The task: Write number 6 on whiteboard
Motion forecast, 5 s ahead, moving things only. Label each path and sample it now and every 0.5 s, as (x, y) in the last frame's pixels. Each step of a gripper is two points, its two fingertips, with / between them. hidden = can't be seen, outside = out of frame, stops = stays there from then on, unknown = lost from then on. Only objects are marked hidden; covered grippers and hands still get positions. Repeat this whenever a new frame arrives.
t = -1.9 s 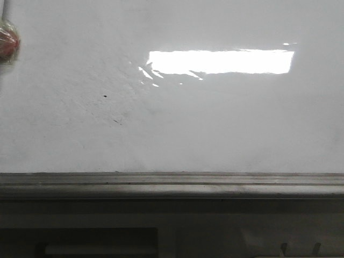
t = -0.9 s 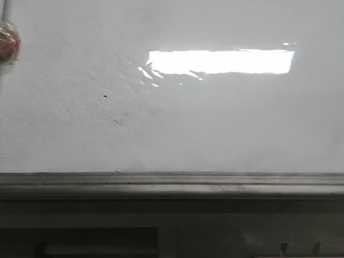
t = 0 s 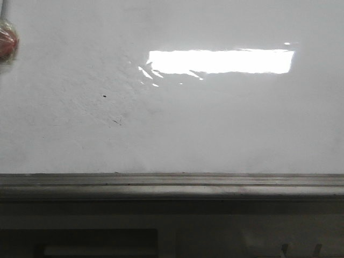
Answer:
whiteboard marker with taped red magnet: (2, 39) (2, 39) (2, 39) (2, 39) (4, 38) (24, 38) (110, 51) (163, 43) (187, 36) (187, 38) (189, 30)
left gripper: outside outside outside (10, 31)/(0, 35) (11, 41)/(2, 44) (34, 47)/(24, 48) (115, 71)/(104, 61) (169, 62)/(156, 52) (195, 53)/(182, 44) (195, 55)/(182, 45) (195, 27)/(172, 23)
right gripper: outside outside outside outside outside outside (252, 3)/(261, 20) (234, 2)/(242, 25) (216, 1)/(228, 27) (208, 6)/(225, 26) (207, 4)/(225, 18)

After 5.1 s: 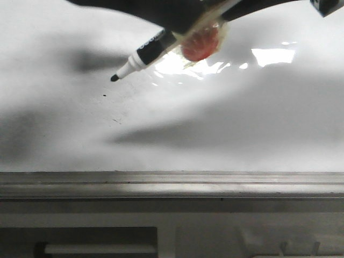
whiteboard marker with taped red magnet: (189, 28) (220, 0) (224, 26) (249, 54) (256, 32) (224, 33) (190, 6) (163, 14) (158, 14) (151, 12) (148, 16)
left gripper: (195, 20)/(169, 17) outside outside outside outside outside outside (164, 26)/(142, 31) (158, 24)/(144, 25) (154, 24)/(141, 23) (154, 28)/(140, 26)
right gripper: (207, 2)/(225, 16) outside (228, 21)/(244, 35) (255, 38)/(273, 50) (264, 14)/(281, 26) (236, 21)/(255, 35) outside outside outside outside outside

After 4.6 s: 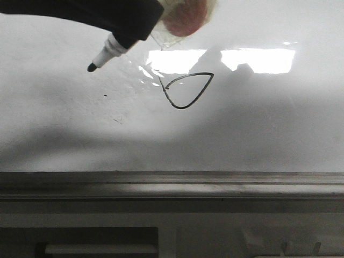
whiteboard marker with taped red magnet: (149, 11) (148, 18) (128, 18) (48, 5) (39, 25) (46, 41) (45, 46) stops
left gripper: (154, 24)/(141, 23) (154, 29)/(140, 27) (135, 27)/(122, 25) (58, 7)/(47, 11) (48, 35)/(38, 40) (58, 49)/(45, 53) (61, 40)/(33, 50) outside outside outside outside

